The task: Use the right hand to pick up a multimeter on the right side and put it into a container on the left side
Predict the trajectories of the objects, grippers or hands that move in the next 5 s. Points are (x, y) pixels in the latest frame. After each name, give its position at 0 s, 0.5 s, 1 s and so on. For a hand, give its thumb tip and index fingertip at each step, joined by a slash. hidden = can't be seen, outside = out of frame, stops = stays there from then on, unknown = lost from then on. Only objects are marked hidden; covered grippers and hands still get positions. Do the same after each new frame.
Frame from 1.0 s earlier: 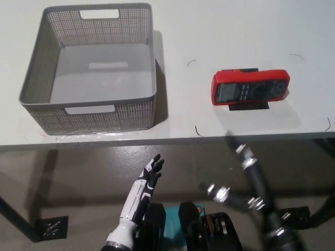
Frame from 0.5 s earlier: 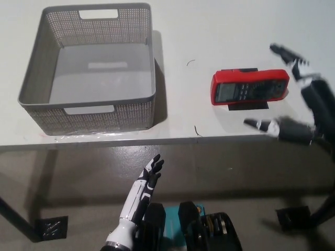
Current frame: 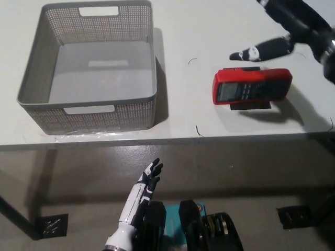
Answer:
red multimeter: (251, 87) (251, 87) (251, 87) (251, 87) (251, 87) (254, 81) (263, 66) (279, 61) (245, 56) (210, 0) (136, 0)
left hand: (159, 178)/(159, 158) (160, 178)/(159, 158) (160, 178)/(159, 159) (162, 180)/(161, 161) (161, 184)/(162, 165) (160, 185)/(162, 166) (160, 186)/(161, 167) (159, 189)/(161, 170) (159, 192)/(160, 174) (158, 195)/(160, 176) (158, 198)/(161, 180)
right hand: (230, 57)/(242, 0) (240, 46)/(241, 3) (247, 64)/(243, 20) (244, 86)/(241, 47) (233, 105)/(238, 67) (236, 98)/(246, 64) (248, 72)/(267, 48) (268, 55)/(287, 51) (240, 43)/(260, 51) (207, 0)/(226, 0) (127, 0)/(147, 0)

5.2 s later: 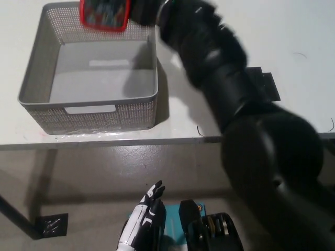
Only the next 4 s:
red multimeter: (106, 0) (109, 55) (108, 57) (100, 66) (93, 75) stops
left hand: (159, 200)/(161, 181) (162, 201)/(164, 182) (173, 205)/(176, 184) (177, 207)/(181, 184) (177, 207)/(180, 184) (176, 208)/(178, 186) (173, 208)/(175, 186) (165, 199)/(167, 179) (159, 189)/(160, 170)
right hand: (95, 0)/(115, 0) (95, 58)/(115, 40) (88, 44)/(105, 16) (83, 17)/(108, 0) (108, 2)/(140, 0) (157, 40)/(186, 17) (179, 132)/(207, 72) (179, 199)/(203, 136) (176, 221)/(195, 164)

